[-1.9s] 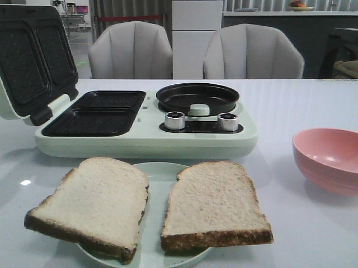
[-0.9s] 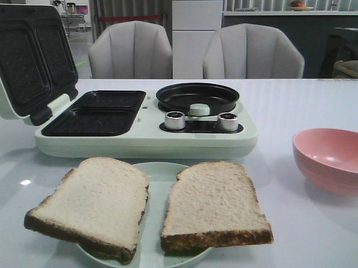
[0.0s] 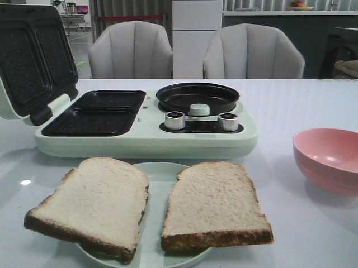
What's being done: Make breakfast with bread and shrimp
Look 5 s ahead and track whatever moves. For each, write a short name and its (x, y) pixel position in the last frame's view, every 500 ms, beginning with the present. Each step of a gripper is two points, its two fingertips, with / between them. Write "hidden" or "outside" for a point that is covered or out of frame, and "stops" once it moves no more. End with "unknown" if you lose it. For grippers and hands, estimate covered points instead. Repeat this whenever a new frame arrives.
pale bread slice: (92, 208) (92, 208) (92, 208) (92, 208) (92, 208) (92, 187) (92, 136) (88, 55) (92, 38) (102, 66) (109, 87)
robot's left gripper: outside outside outside (19, 170)/outside (70, 186)/(44, 256) (70, 193)/(57, 235) (61, 174)/(57, 191) (25, 33)/(27, 52) (72, 7)/(73, 19) (99, 53)/(99, 62) (92, 87)/(92, 95)

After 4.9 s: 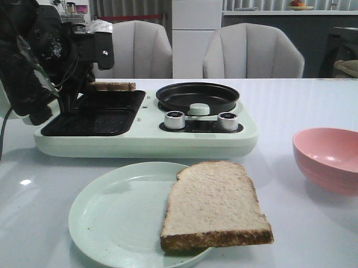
robot's left gripper: (92, 83)/(92, 91) (95, 87)/(95, 102) (88, 73)/(89, 95) (49, 19)/(65, 41) outside outside outside outside stops
robot's right gripper: outside outside outside outside outside outside outside outside outside (288, 194)/(329, 218) (227, 189)/(258, 214)

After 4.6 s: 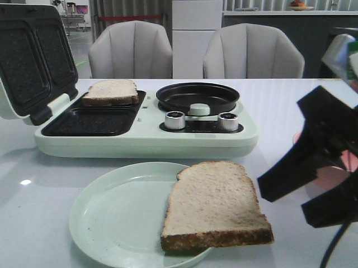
darker bread slice: (215, 205) (213, 206) (211, 196) (196, 132) (123, 55) (88, 87) (93, 112) (96, 116) stops
robot's right gripper: (268, 193)/(307, 220) (221, 189)/(252, 214) (221, 199)/(235, 211) (212, 94)/(224, 108) (122, 28)/(135, 41) (96, 84)/(107, 93) (103, 95)/(124, 107) (159, 33)/(180, 40) (262, 16)/(282, 19) outside outside

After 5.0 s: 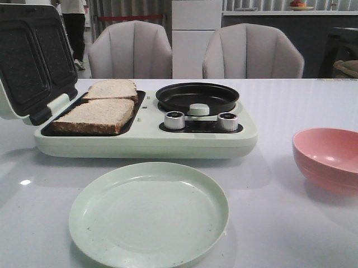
mint sandwich maker lid: (34, 64) (34, 64) (34, 64) (34, 64) (65, 66) (79, 81) (92, 97) (95, 101) stops
robot's left gripper: outside outside outside outside (23, 41)/(29, 38) (54, 60)/(60, 58) (44, 34)/(50, 32) outside outside outside outside

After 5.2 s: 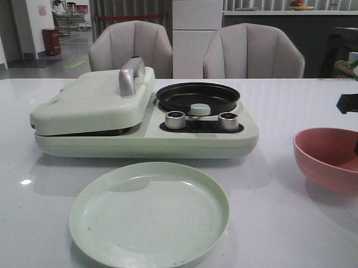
pink bowl: (333, 161) (324, 135) (283, 99) (242, 62) (207, 38) (203, 14) (210, 23) (313, 68) (343, 136) (338, 155) (336, 156)
shrimp: hidden hidden hidden hidden (206, 65) (188, 95) (186, 102) stops
robot's right gripper: outside outside outside outside (212, 12)/(215, 1) outside outside (357, 43)/outside outside outside outside

